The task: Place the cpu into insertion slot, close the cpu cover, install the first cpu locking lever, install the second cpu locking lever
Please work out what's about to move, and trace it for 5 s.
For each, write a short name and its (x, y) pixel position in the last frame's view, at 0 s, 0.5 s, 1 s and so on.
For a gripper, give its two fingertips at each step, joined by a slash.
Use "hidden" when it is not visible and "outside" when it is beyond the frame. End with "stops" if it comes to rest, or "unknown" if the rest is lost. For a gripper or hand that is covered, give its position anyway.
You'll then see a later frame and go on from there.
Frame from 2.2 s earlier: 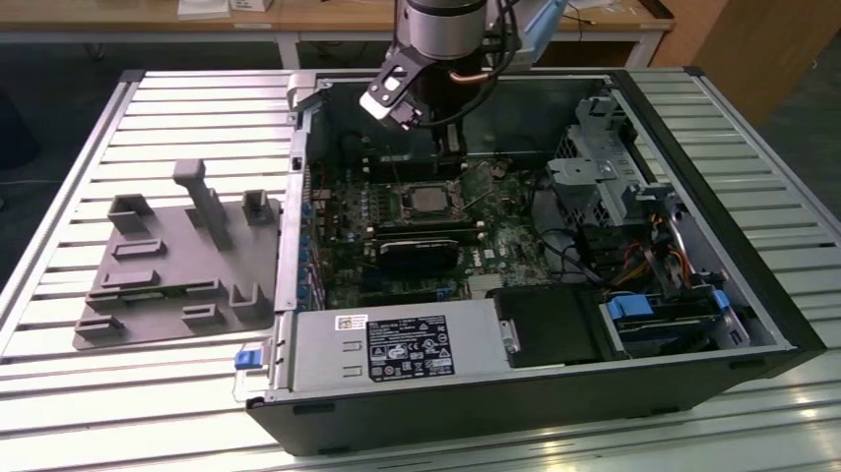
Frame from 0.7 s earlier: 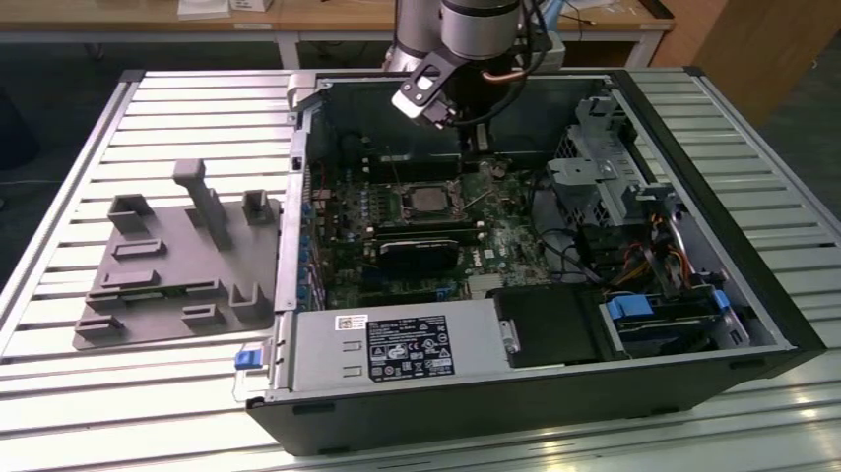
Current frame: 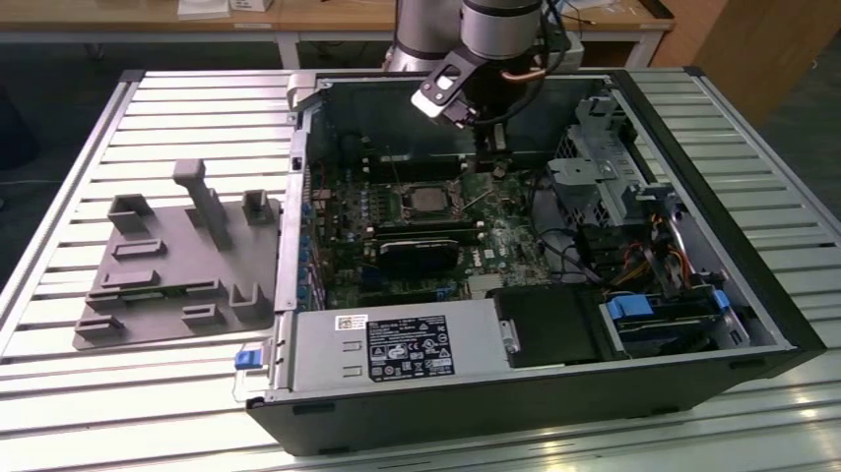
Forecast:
gripper: (481, 176)/(481, 175) (492, 175)/(492, 175) (499, 175)/(499, 174) (502, 175)/(502, 175) (503, 177)/(503, 177) (503, 181)/(503, 181) (502, 184)/(501, 184) (501, 184)/(501, 184) (498, 184)/(498, 184) (489, 185)/(489, 185) (480, 185)/(480, 185)

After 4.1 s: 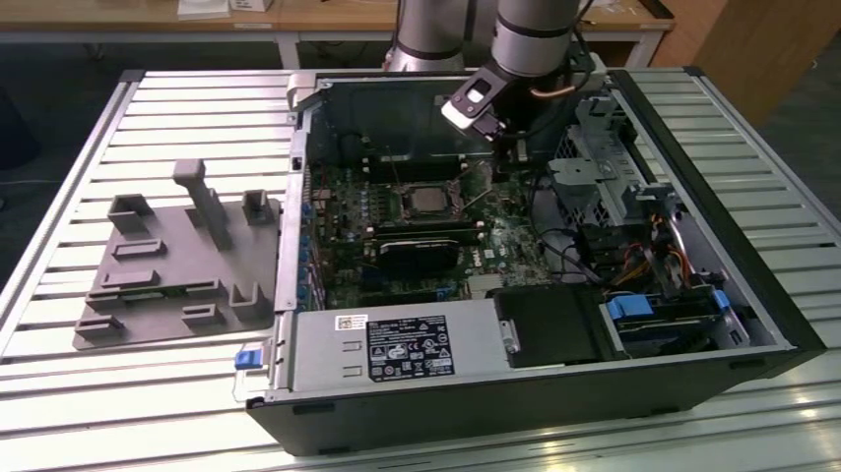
metal cpu socket cover: (476, 185) (471, 184) (466, 183) (462, 182) (457, 181) (443, 184) (435, 190) (430, 198) stops
gripper: (497, 184)/(497, 184) (487, 185)/(487, 185) (479, 185)/(478, 185) (478, 185)/(478, 185) (473, 186)/(473, 186) (463, 186)/(463, 186) (458, 187)/(458, 186) stops

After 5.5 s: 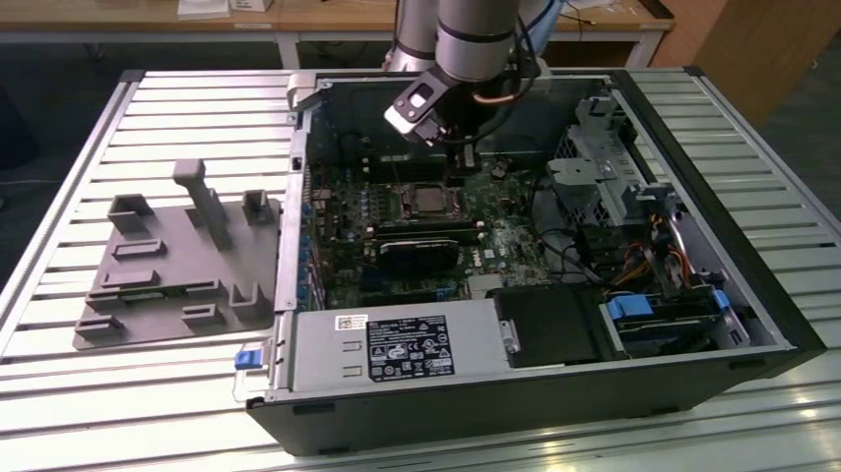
gripper: (453, 189)/(453, 189) (447, 191)/(447, 190) (439, 192)/(439, 192) (435, 193)/(435, 193) stops

